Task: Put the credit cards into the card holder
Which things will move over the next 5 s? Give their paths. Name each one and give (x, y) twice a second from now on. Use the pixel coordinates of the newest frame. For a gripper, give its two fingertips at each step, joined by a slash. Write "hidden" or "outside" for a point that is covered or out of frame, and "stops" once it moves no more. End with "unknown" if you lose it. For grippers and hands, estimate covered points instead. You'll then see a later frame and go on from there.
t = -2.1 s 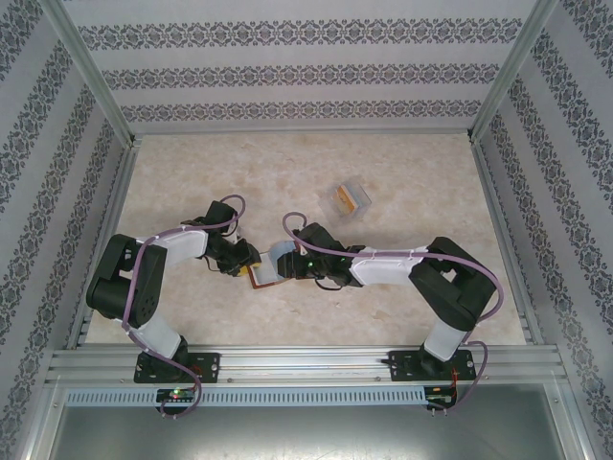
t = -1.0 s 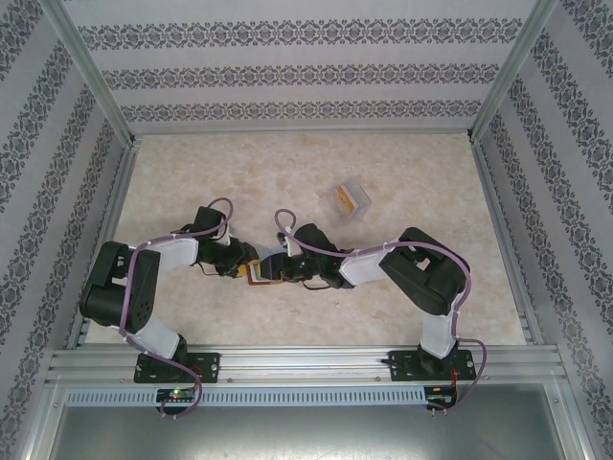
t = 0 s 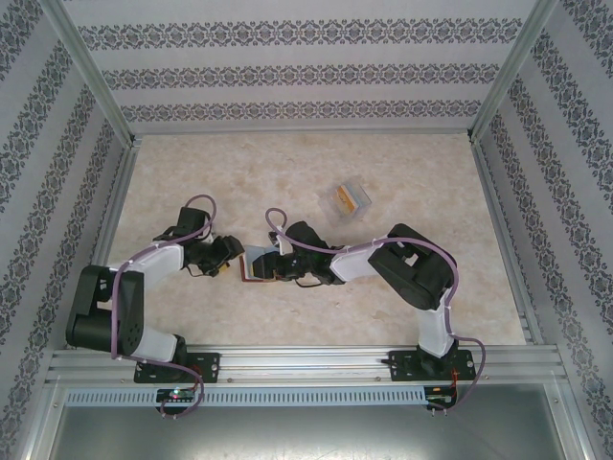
robot's right gripper: (252, 271)/(262, 273) (253, 271)/(263, 272) (253, 271)/(263, 272) (262, 258)/(275, 261) (330, 195)/(350, 197) (349, 197)/(370, 194) (345, 193)/(365, 189) (350, 196)/(369, 191) (353, 192)/(366, 188) (346, 199)/(366, 191) (357, 196)/(375, 188)

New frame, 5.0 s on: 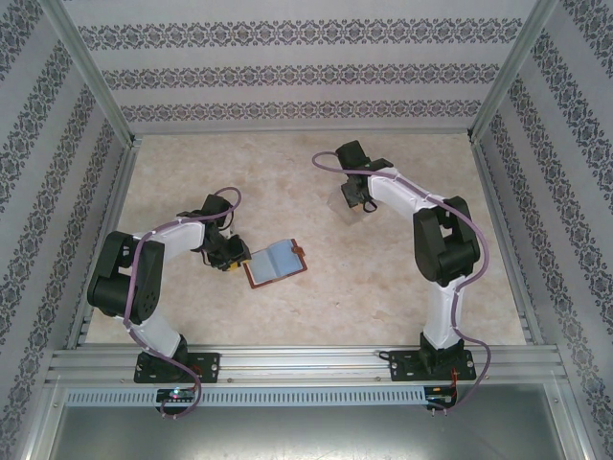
orange credit card: (351, 197) (354, 197) (356, 196) (357, 195) (304, 235) (281, 257) (276, 260) (271, 263) (264, 267) stops
robot's right gripper: (357, 196)/(375, 189) (363, 192)/(369, 189) (360, 194)/(361, 194) (357, 186)/(358, 185) (309, 239)/(310, 239) (287, 259)/(287, 259) (283, 259)/(283, 260) (278, 263)/(278, 263) (271, 268)/(274, 269) stops

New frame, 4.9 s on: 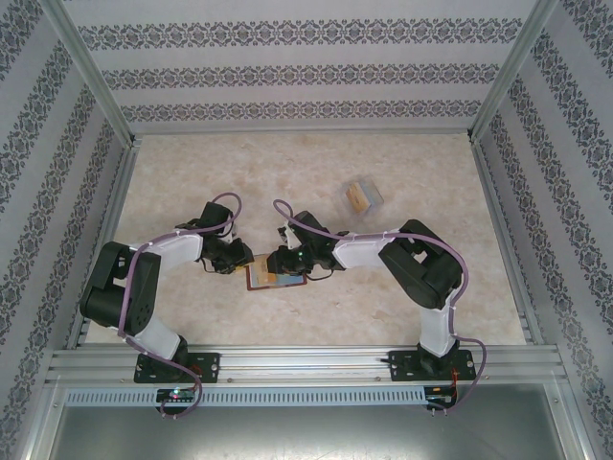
robot's right gripper: (267, 270)/(274, 271) (266, 272)/(270, 273) (265, 270)/(271, 271) (274, 264)/(282, 266) (296, 230)/(305, 229) (285, 267)/(299, 267) (286, 276)/(299, 278) (290, 277)/(304, 279) (289, 279)/(302, 280) (280, 277)/(291, 279) (292, 278)/(305, 280)

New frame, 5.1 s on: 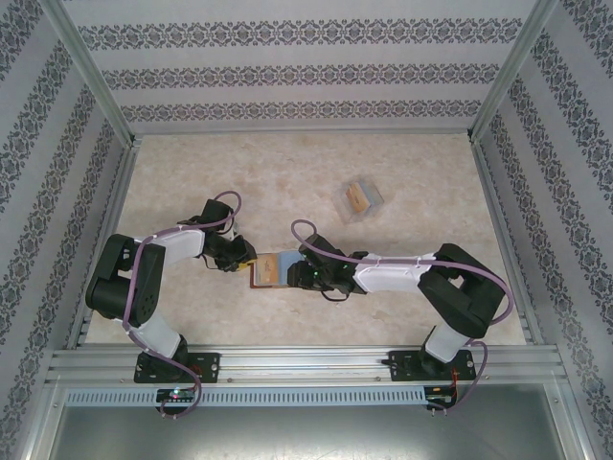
robot's left gripper: (251, 264)/(256, 261) (251, 264)/(256, 261) (251, 264)/(256, 261) (251, 264)/(256, 261) (251, 264)/(256, 261) (251, 264)/(256, 260) (250, 263)/(259, 257) (250, 255)/(261, 248) (251, 260)/(263, 252) (252, 262)/(260, 256) (251, 262)/(258, 258)
robot's right gripper: (292, 278)/(305, 280) (296, 277)/(309, 279) (295, 278)/(306, 279) (293, 278)/(303, 279) (288, 275)/(298, 276) (278, 268)/(288, 269) (272, 264)/(283, 266) (267, 270)/(278, 272) (259, 270)/(270, 272) (257, 267)/(267, 269) (326, 202)/(339, 203)

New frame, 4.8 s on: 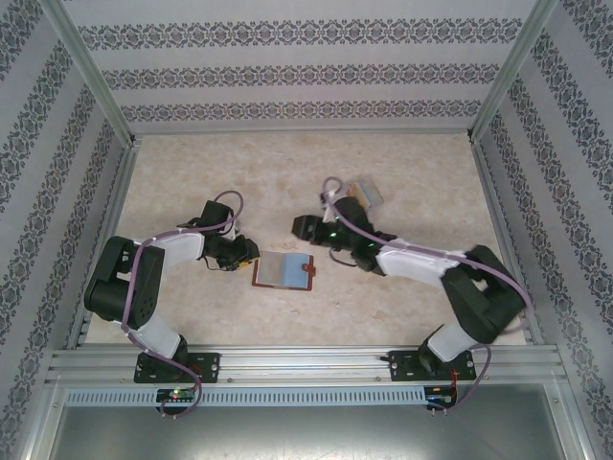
clear plastic card stand: (358, 198) (358, 198) (358, 198) (359, 199) (362, 199) (373, 195) stops
orange credit card: (357, 197) (357, 197) (357, 197) (358, 198) (362, 197) hidden (375, 192) (332, 227) (288, 263) (291, 269) (288, 269)
robot's right gripper: (291, 226)/(301, 228) (361, 189)/(376, 188) (361, 200)/(378, 196) (362, 199)/(379, 194) (369, 193)/(383, 189) (377, 189)/(379, 188) (380, 185)/(381, 184) (328, 240)/(329, 240) (294, 266)/(295, 266) stops

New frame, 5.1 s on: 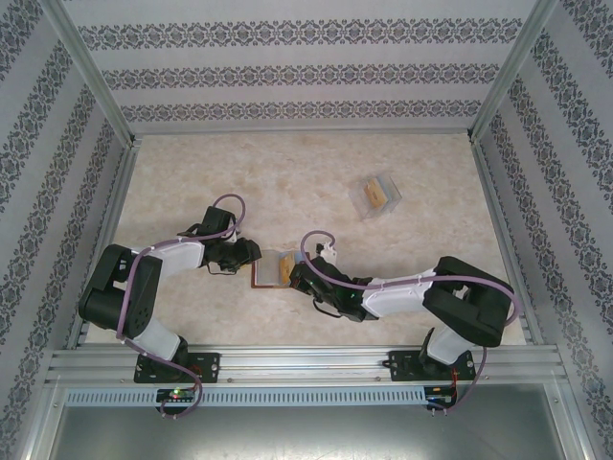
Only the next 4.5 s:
robot's right gripper: (294, 271)/(294, 271) (295, 273)/(296, 274) (294, 273)/(294, 273) (294, 272)/(294, 272) (292, 274)/(293, 274) (291, 273)/(291, 274) (284, 272)/(285, 273) (283, 273)/(291, 278) (285, 271)/(295, 274) (281, 269)/(294, 271)

